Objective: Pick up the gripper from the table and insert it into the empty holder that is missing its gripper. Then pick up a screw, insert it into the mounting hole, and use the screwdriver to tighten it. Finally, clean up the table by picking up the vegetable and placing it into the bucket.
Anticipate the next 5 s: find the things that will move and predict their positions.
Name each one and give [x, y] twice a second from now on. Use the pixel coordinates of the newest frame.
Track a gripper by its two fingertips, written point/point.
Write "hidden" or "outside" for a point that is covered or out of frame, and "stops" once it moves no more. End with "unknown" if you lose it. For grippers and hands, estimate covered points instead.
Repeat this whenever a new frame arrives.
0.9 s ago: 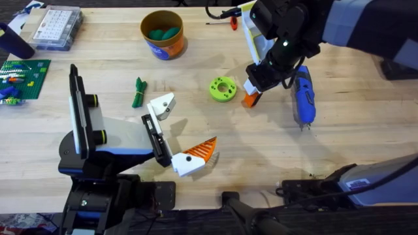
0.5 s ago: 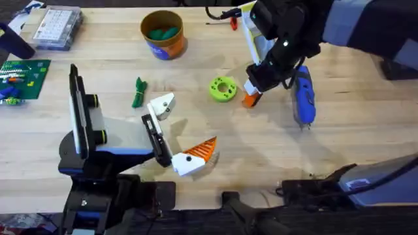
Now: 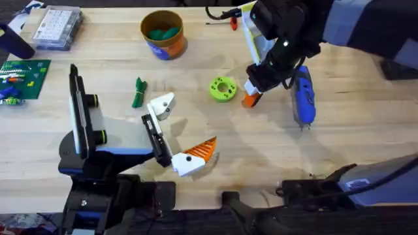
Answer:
orange ribbed gripper finger: [250, 101] [255, 105] [260, 95] [253, 92] [237, 93] [222, 95] [208, 98] [198, 103] [193, 105] [190, 104] [188, 103]
robot's right gripper: [256, 94]/[256, 94] [259, 98]/[260, 98] [262, 90]/[262, 90] [278, 74]/[278, 74] [260, 78]/[260, 78] [235, 85]/[235, 85] [223, 89]/[223, 89] [214, 96]/[214, 96] [208, 96]/[208, 96] [203, 95]/[203, 95] [203, 94]/[203, 94]

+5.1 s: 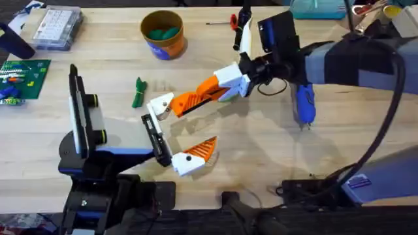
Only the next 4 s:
orange ribbed gripper finger: [187, 103] [184, 103] [176, 104] [171, 103] [170, 102] stops
robot's left gripper: [201, 105]/[218, 138] [200, 105]/[218, 137] [199, 105]/[217, 136] [196, 102]/[215, 131] [195, 101]/[215, 130] stops
robot's right gripper: [202, 95]/[202, 95] [198, 97]/[198, 97] [185, 97]/[185, 97] [180, 96]/[180, 96] [179, 93]/[179, 93] [176, 93]/[176, 93] [176, 93]/[176, 93] [174, 93]/[178, 95] [175, 92]/[181, 96]

